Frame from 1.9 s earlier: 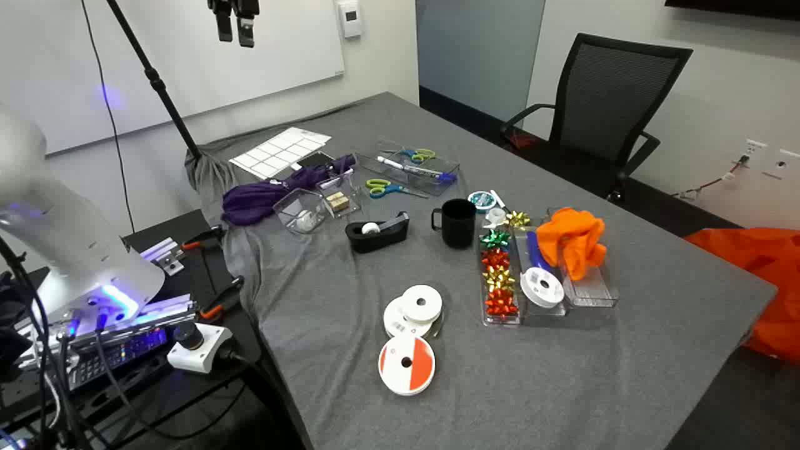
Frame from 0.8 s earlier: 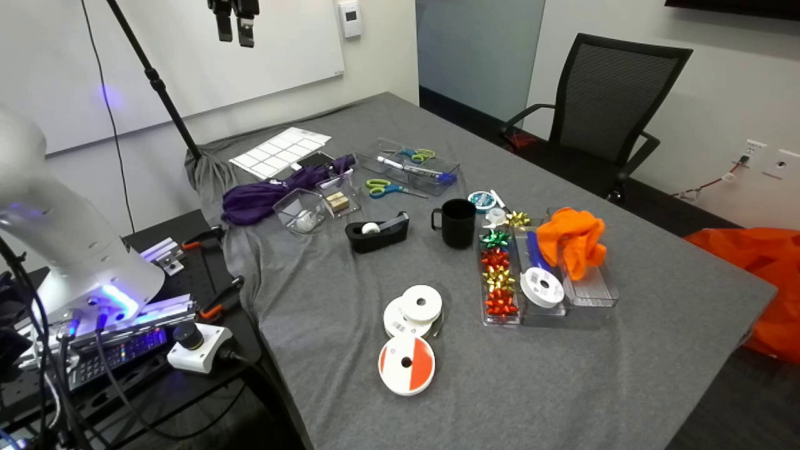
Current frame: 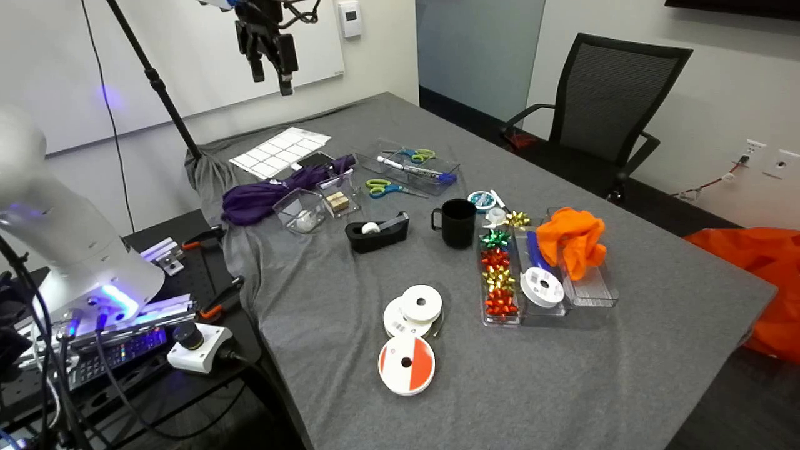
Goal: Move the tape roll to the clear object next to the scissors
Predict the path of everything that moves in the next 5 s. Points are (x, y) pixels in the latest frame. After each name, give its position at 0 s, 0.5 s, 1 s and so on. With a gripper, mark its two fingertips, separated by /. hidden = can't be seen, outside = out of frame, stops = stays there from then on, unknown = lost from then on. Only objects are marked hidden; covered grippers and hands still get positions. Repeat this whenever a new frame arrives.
gripper: (288, 93)/(262, 82) (299, 136)/(269, 125) (299, 154)/(268, 145) (303, 159)/(272, 152) (310, 183)/(280, 178) (304, 203)/(287, 200) (307, 213)/(286, 210) (308, 214)/(290, 212) (315, 211)/(291, 210) stops

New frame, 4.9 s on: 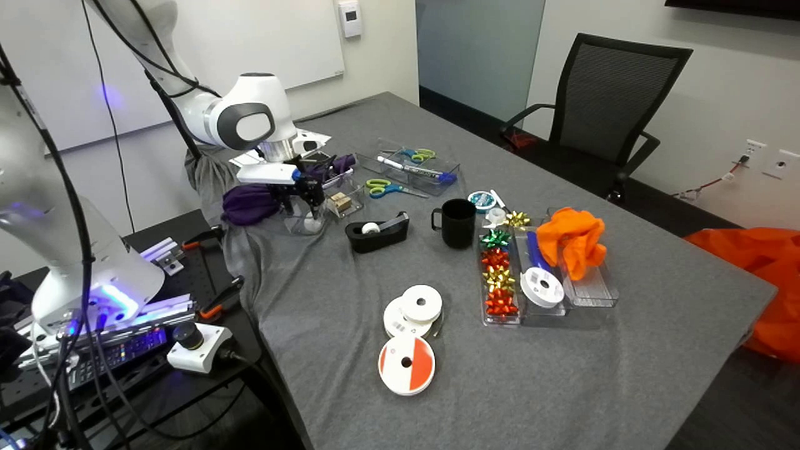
white tape roll: (312, 222) (312, 220) (311, 218) (309, 216) (301, 207) (299, 186) (305, 154) (325, 132) (348, 124) (371, 130) (379, 142)
gripper: (317, 216)/(293, 214) (316, 219)/(299, 218) (315, 217)/(307, 216) (313, 215)/(305, 215) (302, 207)/(295, 205) (300, 187)/(292, 184) (306, 151)/(299, 148) (323, 128)/(317, 125) (353, 118)/(348, 114) (372, 129)/(368, 124) (380, 135)/(375, 130)

